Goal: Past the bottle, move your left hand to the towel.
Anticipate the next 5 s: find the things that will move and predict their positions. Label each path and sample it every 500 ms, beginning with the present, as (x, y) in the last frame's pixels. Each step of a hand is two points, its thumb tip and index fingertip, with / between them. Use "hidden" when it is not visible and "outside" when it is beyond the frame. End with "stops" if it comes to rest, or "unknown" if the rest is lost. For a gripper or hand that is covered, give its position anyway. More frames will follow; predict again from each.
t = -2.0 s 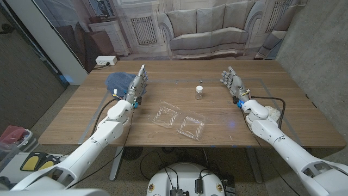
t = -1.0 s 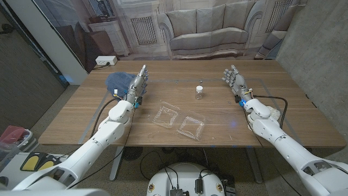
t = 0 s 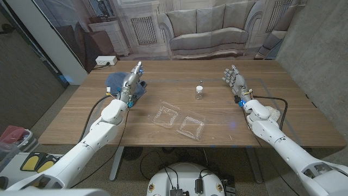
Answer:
left robot hand: (140, 62)/(142, 66) (136, 61)/(138, 65) (133, 60)/(135, 65) (130, 61)/(131, 63) (126, 61)/(124, 61) (122, 61)/(117, 58) (118, 60)/(113, 57) (118, 59)/(110, 56) (117, 57)/(108, 53) (116, 57)/(104, 51) (115, 58)/(101, 51)
right robot hand: (233, 65)/(226, 70) (234, 64)/(226, 68) (235, 63)/(227, 68) (237, 63)/(228, 67) (240, 61)/(231, 65) (242, 60)/(233, 64) (243, 60)/(234, 65) (243, 61)/(234, 65) (244, 61)/(235, 66) stops

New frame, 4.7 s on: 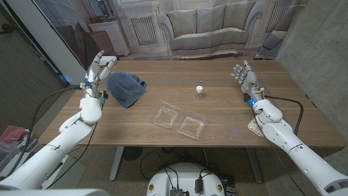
left robot hand: (115, 57)/(103, 51) (115, 59)/(101, 51) (116, 60)/(100, 51) (116, 61)/(100, 51) (117, 62)/(101, 51) (119, 62)/(102, 51) (119, 62)/(103, 52) (118, 63)/(102, 54) (119, 65)/(104, 56) (122, 66)/(107, 58) (124, 68)/(110, 60)

